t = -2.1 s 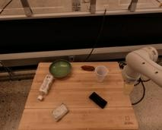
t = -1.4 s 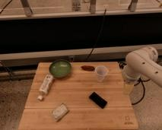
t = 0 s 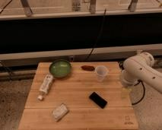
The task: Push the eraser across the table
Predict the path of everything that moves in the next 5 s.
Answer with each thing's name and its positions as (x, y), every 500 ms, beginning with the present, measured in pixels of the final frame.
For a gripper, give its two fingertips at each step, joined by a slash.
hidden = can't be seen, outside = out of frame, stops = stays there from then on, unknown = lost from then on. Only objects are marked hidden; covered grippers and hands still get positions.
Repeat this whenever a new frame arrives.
robot's right gripper: (123, 97)/(118, 78) (120, 99)/(117, 81) (118, 100)/(115, 82) (117, 102)/(113, 84) (115, 100)/(112, 88) (113, 98)/(111, 93) (111, 99)/(110, 97) (107, 101)/(107, 99) (101, 101)/(101, 100) (96, 101)/(96, 100) (97, 100)/(96, 99)

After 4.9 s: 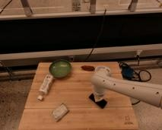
black eraser: (98, 100) (98, 100) (98, 100) (98, 100) (97, 100) (94, 102) (90, 103) (88, 104) (84, 105) (80, 105) (77, 105)
robot's right gripper: (96, 100)/(95, 99) (98, 99)/(98, 98) (101, 98)/(100, 96) (104, 98)/(103, 97) (104, 100)/(103, 99) (101, 102)/(100, 101) (96, 103)/(96, 102) (94, 104)/(93, 103) (89, 106)/(89, 105) (86, 107)/(85, 106) (82, 108)/(81, 107)

